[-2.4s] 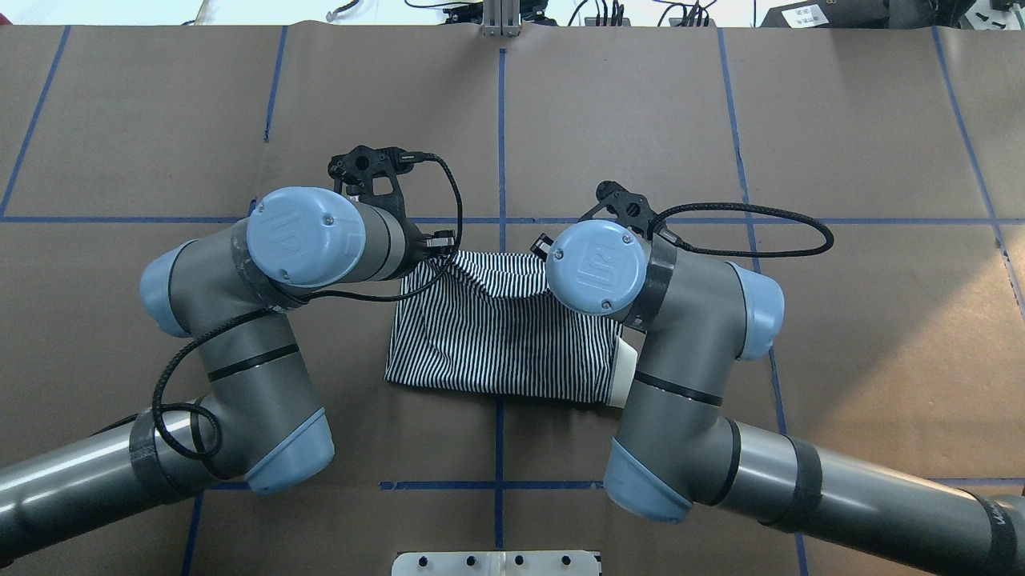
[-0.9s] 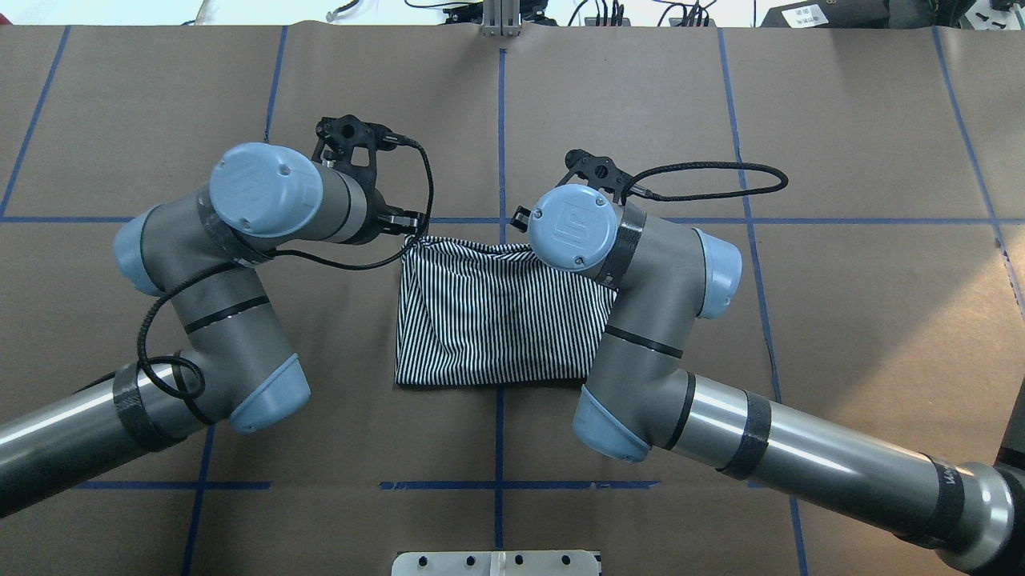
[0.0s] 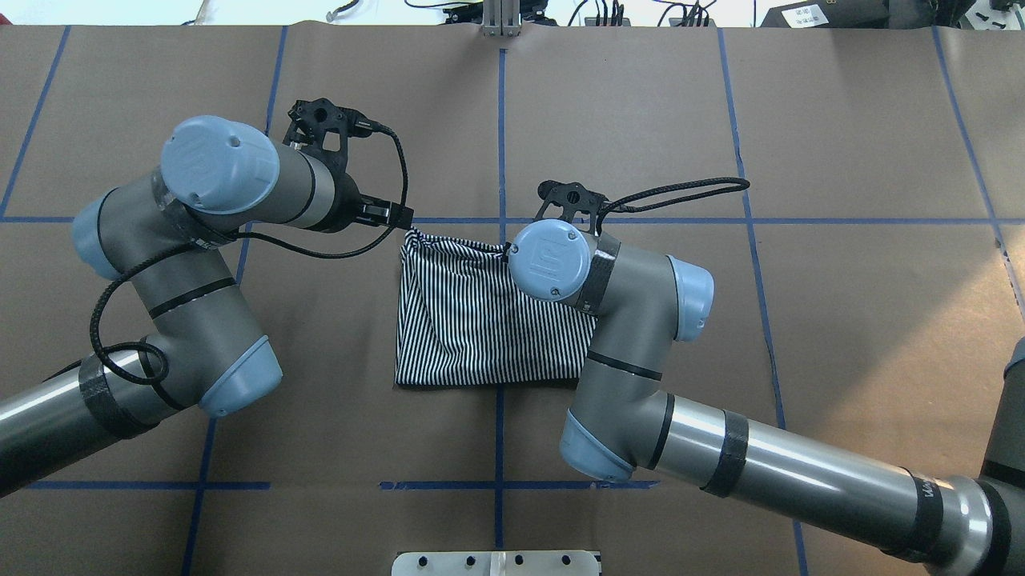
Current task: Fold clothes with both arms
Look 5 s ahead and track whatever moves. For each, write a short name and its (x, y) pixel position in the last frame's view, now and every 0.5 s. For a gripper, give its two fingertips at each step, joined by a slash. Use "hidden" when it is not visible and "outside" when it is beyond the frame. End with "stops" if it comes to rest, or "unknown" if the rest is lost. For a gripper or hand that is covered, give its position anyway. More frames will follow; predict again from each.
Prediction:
robot's left gripper: (345, 208)/(402, 220) (346, 210)/(404, 221) (362, 237)/(419, 244) (398, 262)/(453, 265) (387, 247)/(441, 249) (347, 202)/(402, 207) (328, 169)/(382, 181) (280, 203)/(336, 219) (245, 223)/(301, 243) (226, 235)/(282, 254) (101, 227)/(155, 243)
robot's right gripper: (531, 259)/(586, 275) (571, 221)/(624, 233) (602, 173)/(656, 185) (600, 165)/(655, 178) (601, 166)/(656, 179) (603, 167)/(658, 180) (622, 173)/(679, 184) (750, 200)/(814, 201) (1002, 248)/outside outside outside

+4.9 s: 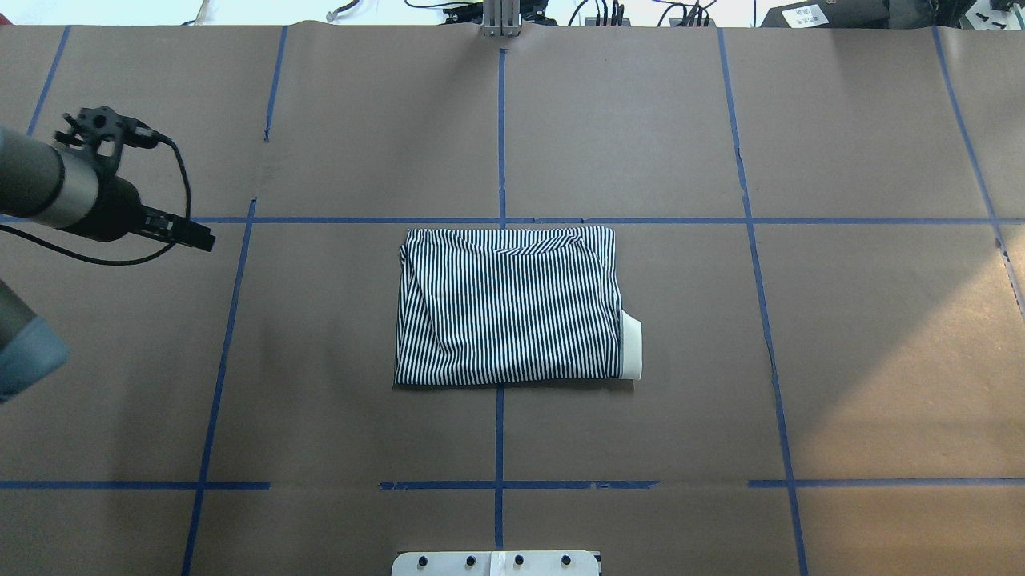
robot's left gripper: (151, 229)/(207, 244) outside outside outside outside outside outside stops

